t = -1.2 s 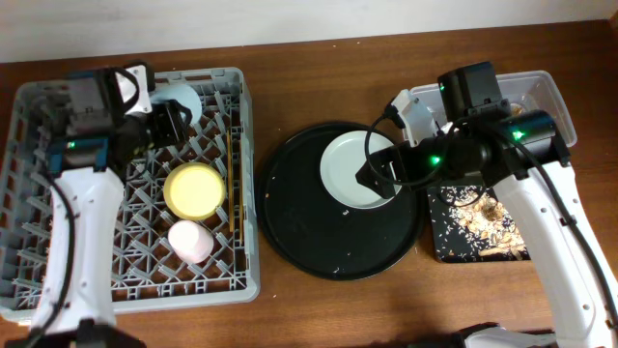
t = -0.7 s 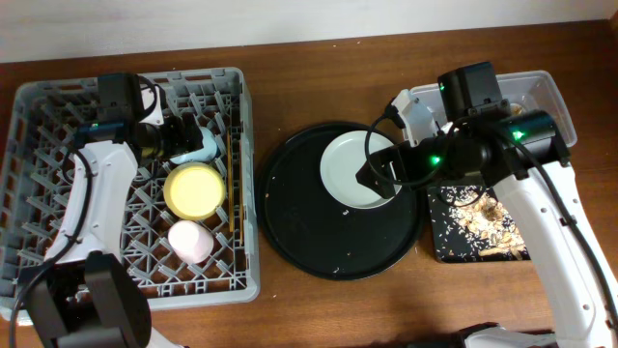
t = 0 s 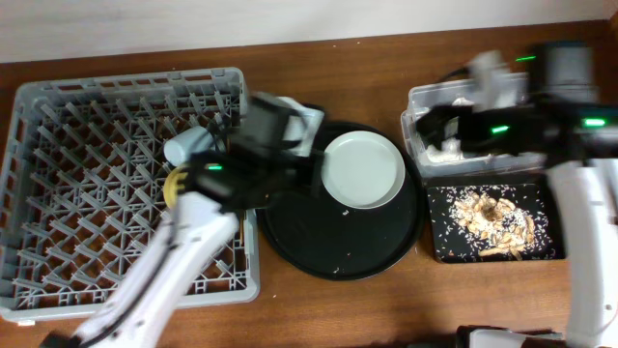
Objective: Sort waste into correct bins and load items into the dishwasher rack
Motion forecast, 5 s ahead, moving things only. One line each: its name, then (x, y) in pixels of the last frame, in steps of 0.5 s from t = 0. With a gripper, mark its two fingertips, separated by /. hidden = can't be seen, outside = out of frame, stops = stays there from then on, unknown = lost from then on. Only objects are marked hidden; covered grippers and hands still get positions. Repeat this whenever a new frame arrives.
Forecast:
white plate: (361, 169) (344, 186) (327, 190) (293, 166) (252, 132) (227, 109) (234, 105) stops
robot's left gripper: (316, 169)/(316, 169) (322, 208)/(322, 208) (363, 185)/(382, 194) (364, 209)/(364, 209) (222, 61)/(222, 61) (218, 97)/(218, 76) (102, 110)/(152, 86) (101, 111)/(152, 87) (101, 111)/(152, 87) (100, 114)/(152, 91) (140, 210)/(188, 206)
robot's right gripper: (409, 132)/(451, 132) (522, 118)/(564, 143) (523, 118)/(563, 144) (523, 118)/(563, 144) (522, 118)/(563, 144) (522, 118)/(563, 144) (523, 118)/(563, 144) (484, 169)/(564, 140) (418, 210)/(466, 201) stops

